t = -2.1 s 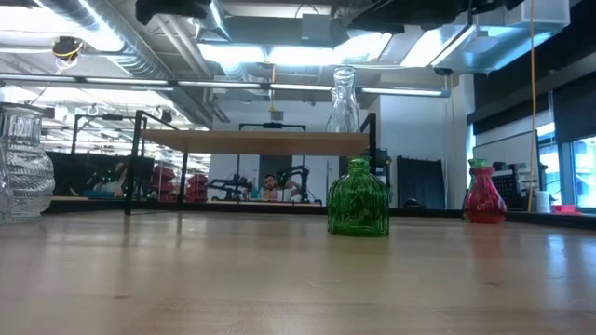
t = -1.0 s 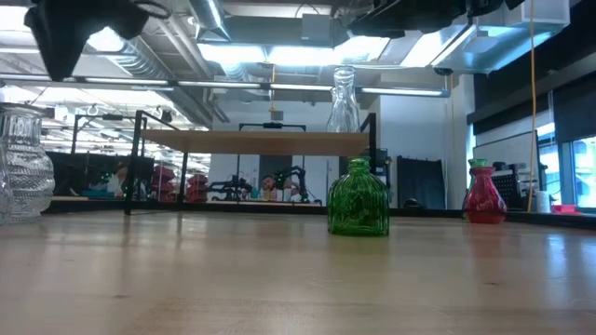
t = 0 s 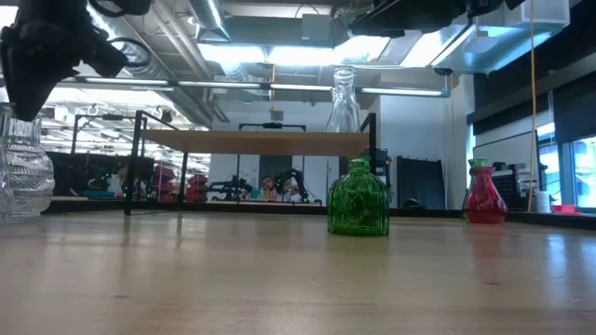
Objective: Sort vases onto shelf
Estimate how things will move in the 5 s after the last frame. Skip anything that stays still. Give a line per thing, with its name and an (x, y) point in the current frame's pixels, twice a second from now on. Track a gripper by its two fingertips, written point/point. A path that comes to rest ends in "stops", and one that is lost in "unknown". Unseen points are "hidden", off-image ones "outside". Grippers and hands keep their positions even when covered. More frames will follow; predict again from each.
round textured clear vase: (21, 165) (51, 157) (81, 150) (123, 148) (183, 156) (206, 163) (219, 169) stops
robot's left gripper: (19, 119)/(25, 121) (29, 126)/(31, 127) (53, 124)/(53, 124) (123, 102)/(123, 101) (188, 114)/(187, 113) (216, 132)/(215, 132) (222, 126)/(219, 125) (220, 64)/(216, 59) (190, 103)/(189, 98) (191, 151)/(189, 148) (198, 148)/(196, 145)
robot's right gripper: (370, 23)/(353, 30) (370, 23)/(353, 30) (364, 30)/(351, 36) (364, 37)/(352, 42) (366, 56)/(355, 63) (367, 60)/(356, 67) (367, 61)/(356, 67) (367, 61)/(356, 68) (347, 75)/(340, 83) (302, 100)/(304, 110) (239, 118)/(251, 126)

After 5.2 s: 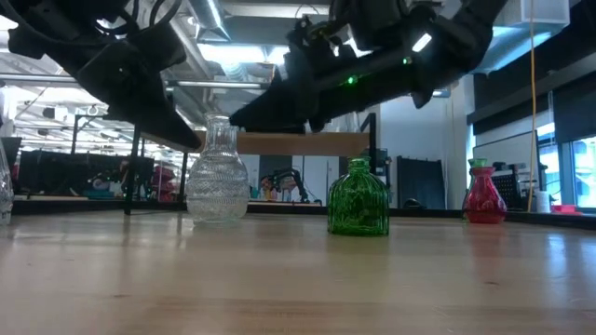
round textured clear vase: (219, 169) (216, 168) (216, 169) (256, 125) (317, 63) (332, 84) (339, 89) (341, 93) (342, 96) stops
robot's left gripper: (201, 146)/(199, 142) (202, 144)/(200, 140) (201, 143)/(199, 139) (186, 142)/(181, 139) (186, 143)/(181, 139) (189, 141)/(185, 137) stops
robot's right gripper: (231, 122)/(245, 129) (202, 135)/(221, 141) (198, 140)/(212, 143) (236, 84)/(245, 86) (302, 40)/(312, 43) (318, 62)/(328, 65) (324, 70)/(334, 72) (326, 79)/(336, 82) (325, 81)/(338, 84) (327, 83)/(343, 85) (325, 73)/(341, 75)

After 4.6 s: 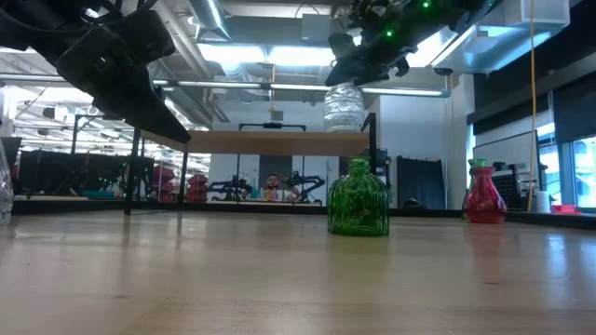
robot's left gripper: (190, 139)/(187, 135) (191, 139)/(188, 135) (191, 139)/(187, 135) (191, 139)/(187, 135) (201, 125)/(198, 119) (263, 85)/(263, 74) (323, 76)/(325, 68) (319, 83)/(321, 74) (320, 81)/(321, 72) (320, 81)/(321, 72) (315, 93)/(317, 85)
robot's right gripper: (327, 83)/(343, 84) (325, 73)/(341, 75) (323, 73)/(345, 74) (327, 45)/(349, 48) outside/(355, 7) (372, 89)/(373, 87) (353, 85)/(357, 87) (337, 94)/(342, 96) (338, 101)/(346, 99) (341, 105)/(351, 100) (339, 100)/(348, 96)

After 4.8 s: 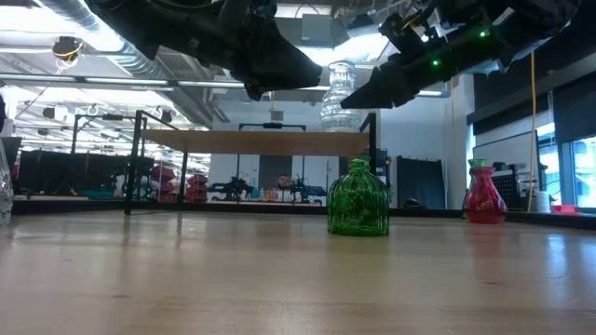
robot's left gripper: (319, 81)/(321, 72) (302, 102)/(309, 99) (308, 118)/(314, 116) (316, 120)/(323, 118) (317, 93)/(323, 88) (322, 71)/(324, 64) (331, 58)/(336, 47) (296, 91)/(301, 76) (56, 47)/(65, 20) outside outside
robot's right gripper: (340, 104)/(350, 99) (351, 75)/(362, 68) (368, 67)/(382, 56) (368, 69)/(382, 58) (363, 64)/(374, 57) (362, 62)/(372, 57) (362, 62)/(372, 57) (364, 69)/(373, 62) (364, 69)/(374, 63) (364, 70)/(374, 63) (366, 76)/(375, 68)

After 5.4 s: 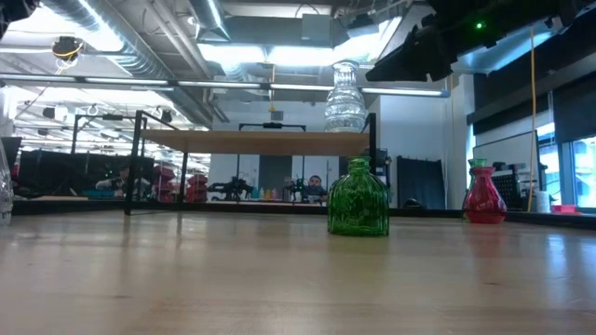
tapered ribbed clear vase: (0, 163) (10, 159) (14, 157) (14, 157) (13, 157) (15, 155) (50, 134) (141, 82) (231, 61) (253, 59) (269, 67)
robot's left gripper: outside outside outside (8, 128)/(15, 118) (22, 126)/(21, 117) (20, 129)/(19, 124) (68, 99)/(68, 94) (160, 48)/(162, 43) (241, 25)/(244, 19) (258, 34)/(262, 29) (265, 49)/(269, 46)

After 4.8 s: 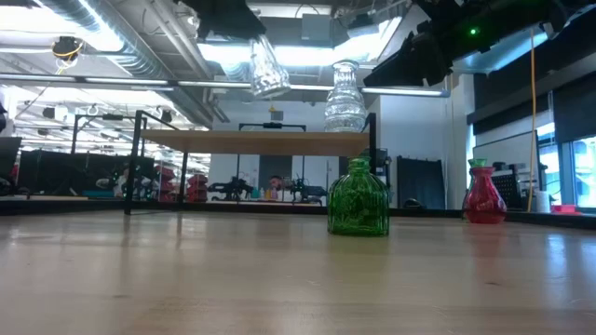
tapered ribbed clear vase: (266, 58) (277, 79) (300, 97) (302, 109) (305, 114) (306, 114) (303, 110) (301, 104) (307, 106) stops
robot's left gripper: (260, 38)/(264, 34) (279, 59)/(284, 56) (301, 84)/(306, 81) (303, 92)/(309, 89) (307, 99)/(312, 96) (308, 99)/(315, 95) (307, 83)/(315, 78) (303, 81)/(311, 77) (309, 89)/(317, 85) (311, 88)/(319, 84) (309, 89)/(321, 82)

